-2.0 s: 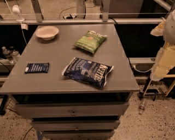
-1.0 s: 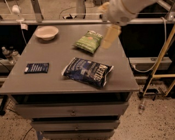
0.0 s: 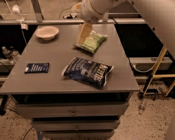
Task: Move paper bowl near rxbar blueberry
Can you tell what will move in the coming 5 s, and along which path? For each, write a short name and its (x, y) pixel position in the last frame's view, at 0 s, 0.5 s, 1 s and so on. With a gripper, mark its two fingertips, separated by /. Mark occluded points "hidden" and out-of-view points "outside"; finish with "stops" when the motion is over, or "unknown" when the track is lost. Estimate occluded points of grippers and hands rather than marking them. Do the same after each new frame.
robot gripper with yellow fingers: (78, 46)/(72, 9) (72, 46)/(65, 13) (67, 46)/(60, 15) (62, 45)/(56, 18) (56, 43)/(52, 22) (51, 41)/(47, 27) (48, 41)/(45, 29) (49, 41)/(46, 29) (51, 43)/(47, 28) (49, 41)/(47, 31) (48, 40)/(47, 34)

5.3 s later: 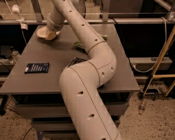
white paper bowl: (48, 33) (50, 33) (51, 31) (51, 37) (49, 42) (44, 47) (40, 51) (37, 53) (36, 54) stops
robot gripper with yellow fingers: (48, 39)/(47, 36) (49, 36)/(48, 33) (52, 32)/(51, 29) (52, 36)/(50, 34) (49, 41)/(48, 38) (44, 46)/(43, 44) (40, 52)/(39, 49) (38, 56)/(37, 53) (37, 58)/(36, 54) (37, 59)/(36, 56) (40, 70)/(34, 47)

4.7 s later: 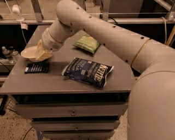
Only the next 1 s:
robot gripper with yellow fingers: (37, 59)/(36, 56) (42, 70)/(35, 46) (48, 72)/(39, 41)

